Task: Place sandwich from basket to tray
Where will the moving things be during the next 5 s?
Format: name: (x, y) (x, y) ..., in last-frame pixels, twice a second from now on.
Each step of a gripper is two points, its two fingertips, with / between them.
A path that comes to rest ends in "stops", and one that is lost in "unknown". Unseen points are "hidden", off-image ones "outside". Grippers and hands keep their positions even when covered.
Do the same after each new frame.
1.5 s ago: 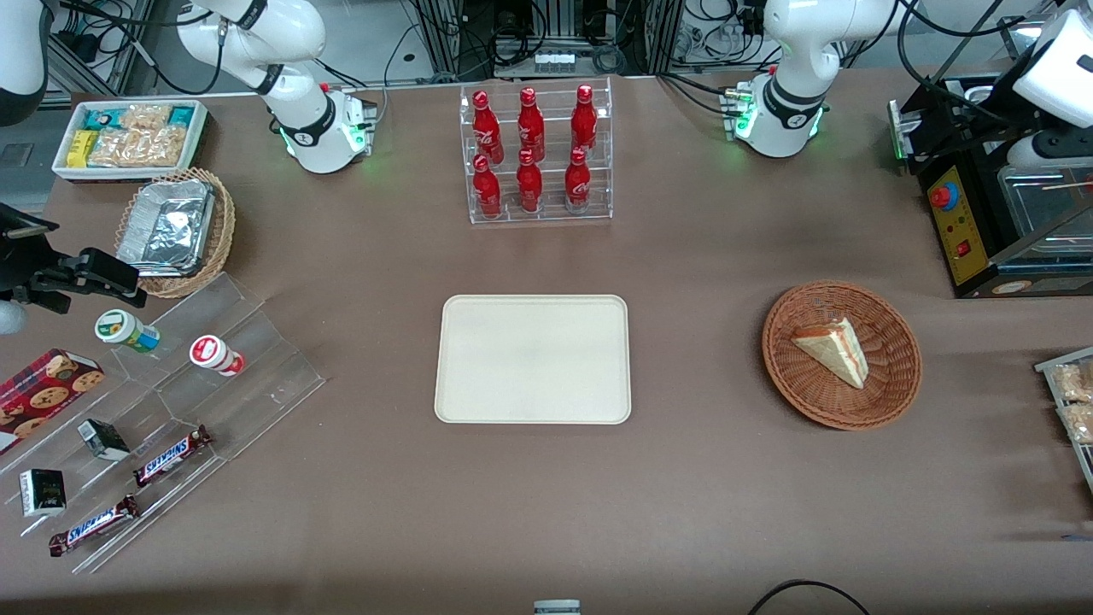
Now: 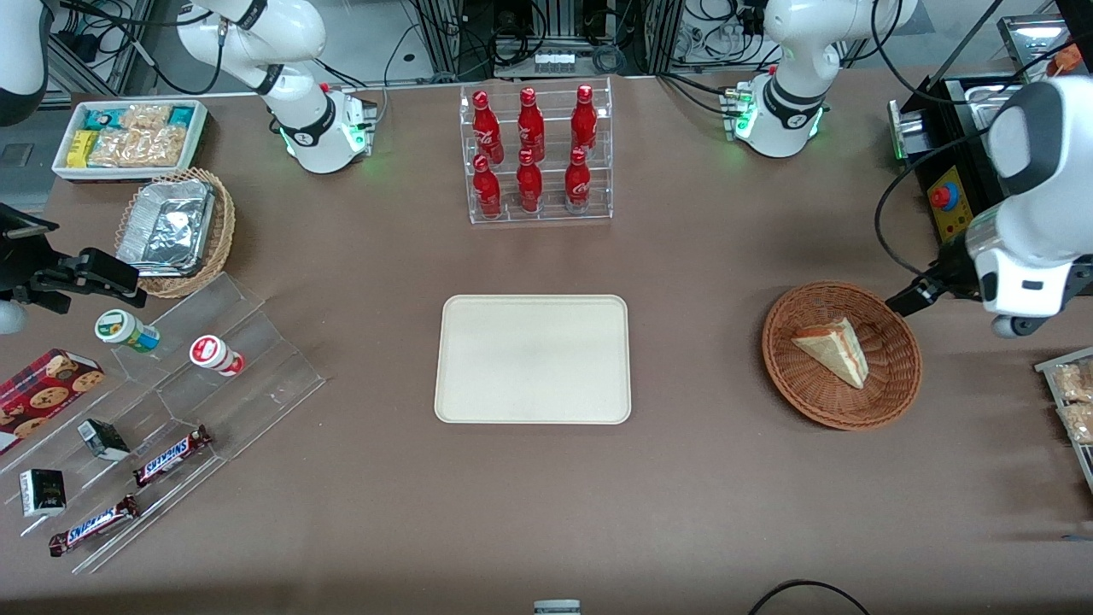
triangular sandwich: (835, 350) (835, 350) (835, 350) (835, 350) (835, 350) (838, 353) (824, 343) (788, 330) (703, 340) (617, 350) (595, 353)
gripper: (893, 304)/(933, 269) (860, 332)/(888, 295) (844, 343)/(869, 306) (834, 348)/(858, 313) (827, 354)/(849, 321) (831, 347)/(840, 335) (840, 328)/(846, 321) (780, 311)/(788, 305) (676, 303)/(685, 300) (605, 325)/(612, 324) (586, 332)/(593, 331)

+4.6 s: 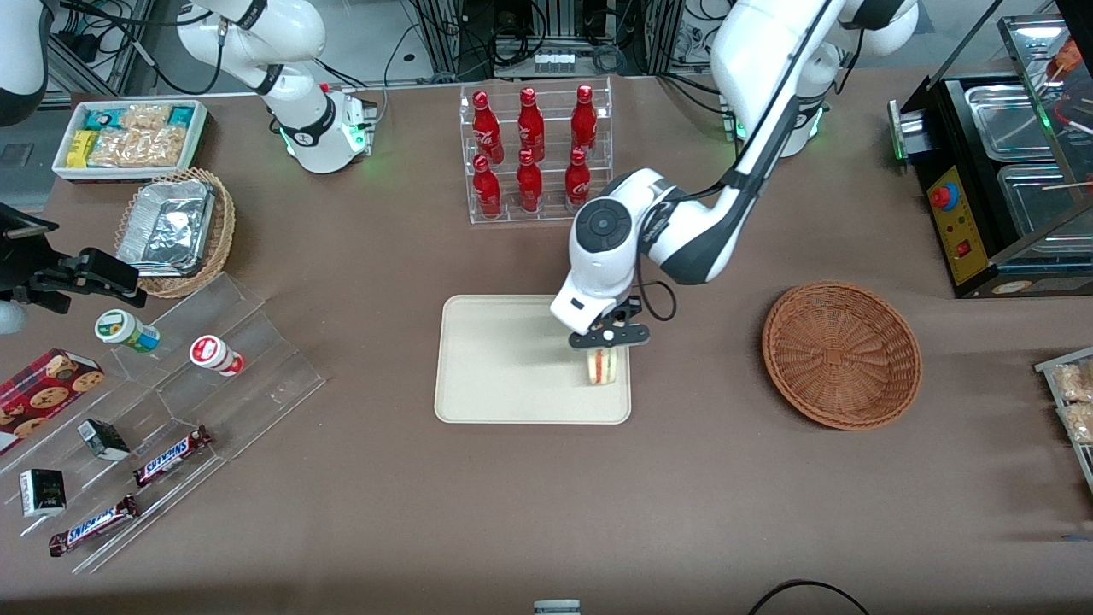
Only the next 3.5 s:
gripper: (599, 326)/(607, 326) (586, 333)/(594, 332) (583, 337)/(596, 336) (570, 345)/(616, 341) (622, 333)/(677, 321) (746, 292)/(807, 268) (867, 261)/(933, 238) (898, 231)/(963, 213)

